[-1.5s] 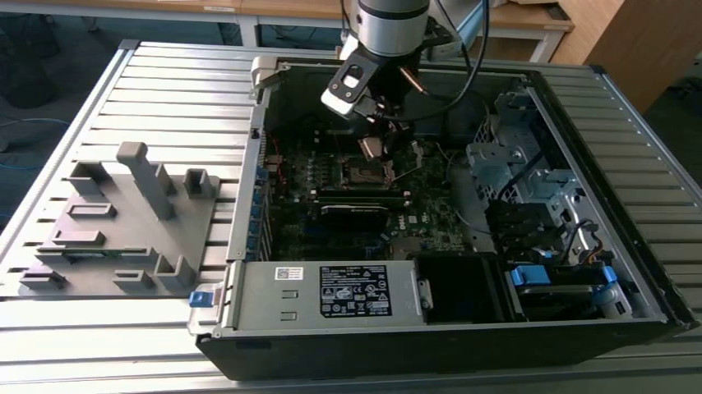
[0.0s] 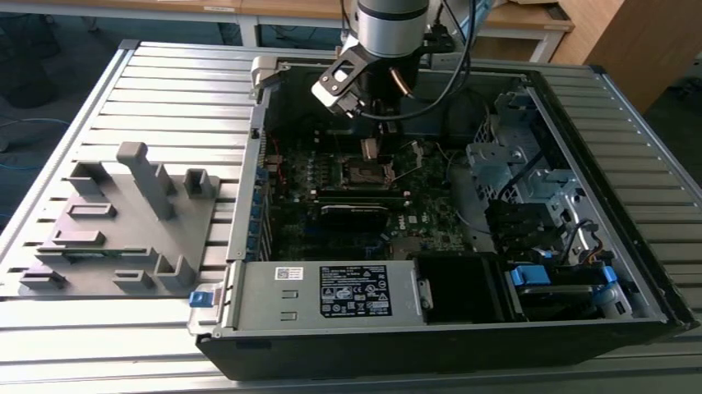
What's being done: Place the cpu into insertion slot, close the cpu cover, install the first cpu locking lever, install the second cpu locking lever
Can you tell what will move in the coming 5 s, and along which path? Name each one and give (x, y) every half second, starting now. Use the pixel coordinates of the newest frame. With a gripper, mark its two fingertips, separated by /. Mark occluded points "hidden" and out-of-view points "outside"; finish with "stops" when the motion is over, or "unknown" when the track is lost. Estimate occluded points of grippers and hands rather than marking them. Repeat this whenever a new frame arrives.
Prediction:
silver CPU chip: (370, 148) (369, 149) (367, 151) (366, 152) (365, 153) (365, 154) (365, 155) (365, 156) (364, 157) stops
gripper: (385, 162)/(381, 141) (384, 163)/(380, 142) (381, 165)/(377, 144) (380, 166)/(376, 145) (380, 166)/(376, 145) (380, 166)/(376, 146) (379, 167)/(376, 147) (379, 168)/(376, 148) (378, 169)/(375, 149) stops

